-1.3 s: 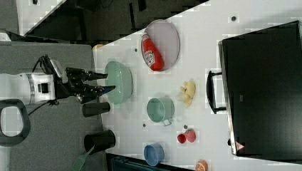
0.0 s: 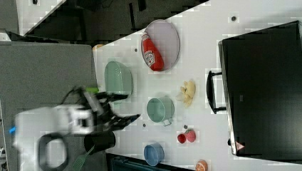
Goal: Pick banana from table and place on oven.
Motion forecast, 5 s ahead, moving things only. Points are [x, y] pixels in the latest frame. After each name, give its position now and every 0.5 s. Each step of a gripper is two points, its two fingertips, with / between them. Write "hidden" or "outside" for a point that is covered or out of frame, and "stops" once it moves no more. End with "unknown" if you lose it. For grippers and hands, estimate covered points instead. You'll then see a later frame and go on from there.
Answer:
plush peeled banana: [187, 93] [187, 93] [188, 94] [188, 95] [163, 94] [137, 92] [137, 90] [177, 88] [216, 86] [230, 89] [244, 93]
black two-finger gripper: [128, 96]/[141, 115] [158, 92]/[168, 110] [176, 93]/[186, 107] [187, 96]/[195, 104] [162, 96]/[171, 103] [134, 95]/[145, 102] [134, 94]/[144, 101] [173, 92]/[184, 100] [212, 91]/[223, 99] [224, 91]/[232, 104] [235, 92]/[240, 110]

